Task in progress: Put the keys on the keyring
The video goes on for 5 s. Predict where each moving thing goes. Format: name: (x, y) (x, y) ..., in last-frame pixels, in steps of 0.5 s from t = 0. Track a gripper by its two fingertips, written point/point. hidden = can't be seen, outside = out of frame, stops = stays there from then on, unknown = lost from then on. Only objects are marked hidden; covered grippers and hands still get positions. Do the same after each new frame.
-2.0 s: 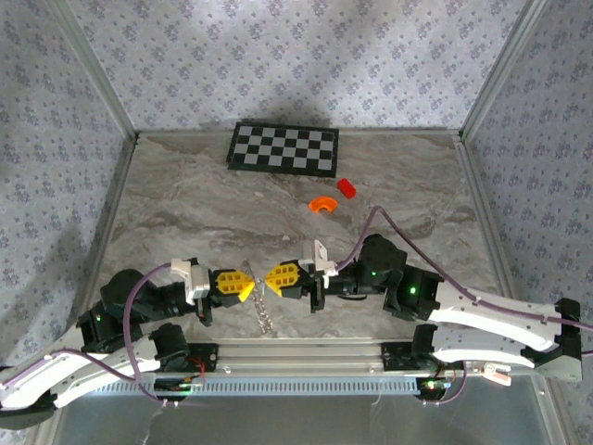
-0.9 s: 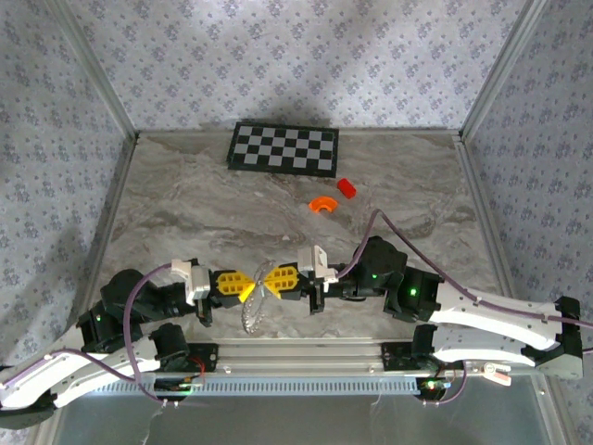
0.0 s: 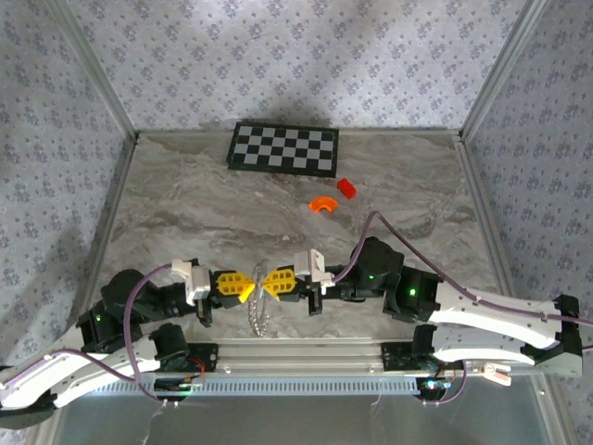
robot's right gripper: (264, 286)/(264, 285) (264, 287)/(264, 287) (266, 289)/(266, 288) (268, 290)/(268, 289) (269, 291)/(269, 291) (269, 290)/(269, 289) (276, 298)/(276, 285) (281, 287)/(282, 272) (270, 289)/(271, 273) (267, 286)/(268, 276) (266, 288)/(266, 281)

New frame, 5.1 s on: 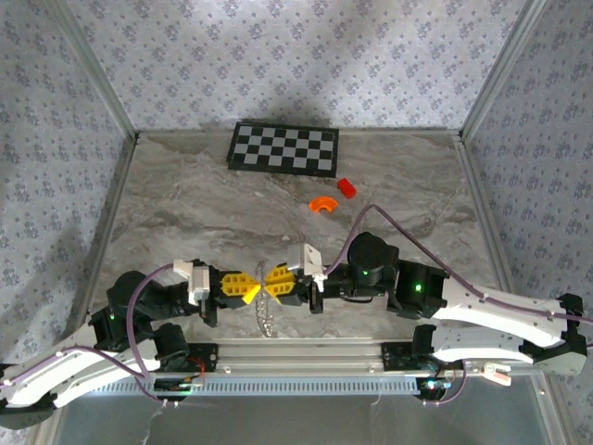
metal ring plate with small keyrings: (264, 299) (266, 299) (281, 278) (284, 279) (287, 280) (285, 280) (284, 289) (287, 295) (286, 289) (285, 284) (287, 279)
small silver key: (265, 292) (266, 291) (284, 283) (287, 285) (290, 287) (292, 286) (287, 288) (291, 290) (291, 289) stops
robot's left gripper: (261, 283)/(261, 283) (260, 281)/(260, 281) (257, 261)/(262, 272) (270, 268)/(273, 280) (281, 271)/(283, 278) (282, 274)/(282, 274) (281, 278)/(281, 278) (281, 279)/(281, 279) (274, 264)/(278, 278) (280, 265)/(283, 278) (285, 273)/(285, 274)
robot's right gripper: (265, 288)/(266, 282) (266, 284)/(267, 284) (280, 273)/(280, 273) (290, 279)/(290, 278) (290, 278)/(290, 277) (289, 276)/(289, 276) (284, 282)/(286, 272) (285, 281)/(286, 280) (291, 275)/(291, 275) stops

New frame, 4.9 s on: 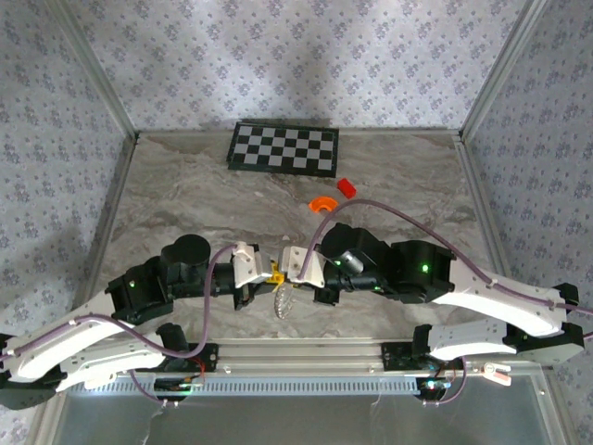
metal ring plate with small keyrings: (286, 278) (288, 281) (287, 285) (287, 287) (284, 286) (280, 288) (278, 287) (282, 288) (277, 288) stops
robot's right gripper: (291, 277)/(291, 277) (292, 276)/(292, 276) (292, 283)/(294, 270) (293, 284)/(295, 269) (292, 287)/(294, 271) (292, 281)/(293, 270) (292, 276)/(292, 276) (288, 276)/(288, 276) (297, 285)/(300, 267) (296, 286)/(299, 265) (283, 286)/(284, 270)

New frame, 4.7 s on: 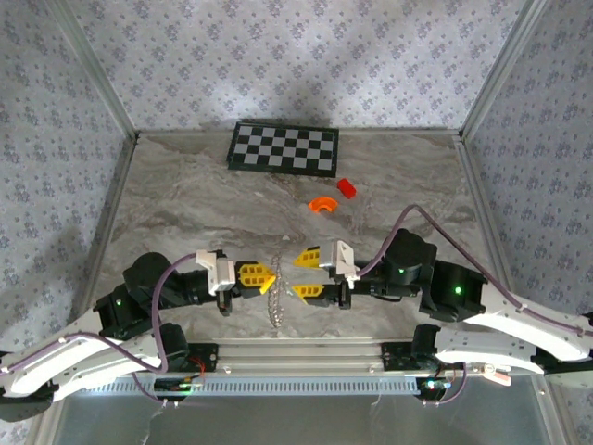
metal ring plate with small keyrings: (275, 291) (277, 291) (279, 289) (283, 282) (289, 278) (290, 281) (289, 283) (288, 287) (288, 291) stops
robot's left gripper: (276, 274)/(276, 274) (277, 275)/(277, 275) (278, 273)/(278, 273) (269, 257)/(274, 271) (273, 253)/(278, 270) (284, 260)/(287, 271) (286, 266)/(286, 271) (284, 270)/(284, 270) (286, 274)/(286, 274) stops
robot's right gripper: (292, 287)/(294, 265) (281, 285)/(283, 270) (281, 276)/(281, 275) (286, 270)/(287, 270) (291, 271)/(291, 270) (294, 275)/(294, 274) (292, 275)/(292, 275) (289, 275)/(289, 275) (287, 283)/(287, 276) (288, 280)/(289, 275) (290, 278)/(290, 277)

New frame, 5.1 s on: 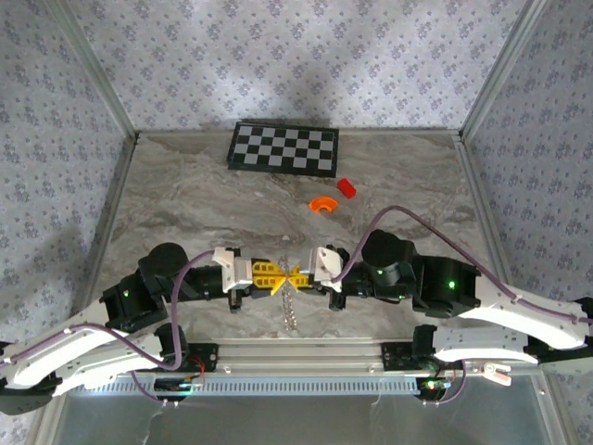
robot's right gripper: (290, 277)/(290, 277) (292, 280)/(292, 280) (294, 282)/(294, 282) (296, 282)/(296, 282) (298, 281)/(298, 281) (300, 278)/(300, 278) (298, 278)/(298, 278) (297, 279)/(297, 274) (303, 279)/(305, 269) (302, 275)/(302, 273) (296, 278)/(297, 273)

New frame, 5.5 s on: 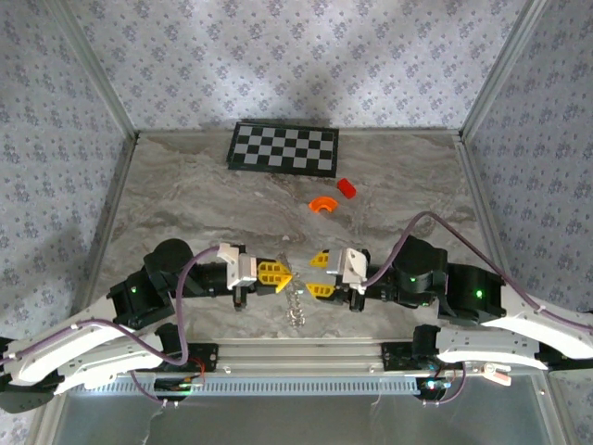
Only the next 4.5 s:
robot's left gripper: (291, 274)/(291, 274) (292, 278)/(292, 278) (293, 279)/(293, 279) (287, 265)/(289, 278) (280, 262)/(284, 278) (284, 262)/(287, 277) (286, 266)/(288, 276) (290, 271)/(290, 271) (291, 273)/(291, 273) (289, 276)/(289, 276)
robot's right gripper: (307, 284)/(310, 265) (300, 288)/(302, 269) (298, 279)/(298, 277) (300, 279)/(300, 279) (295, 274)/(295, 274) (294, 275)/(294, 275) (294, 276)/(294, 275) (296, 275)/(296, 274) (300, 286)/(302, 269) (298, 290)/(301, 270)

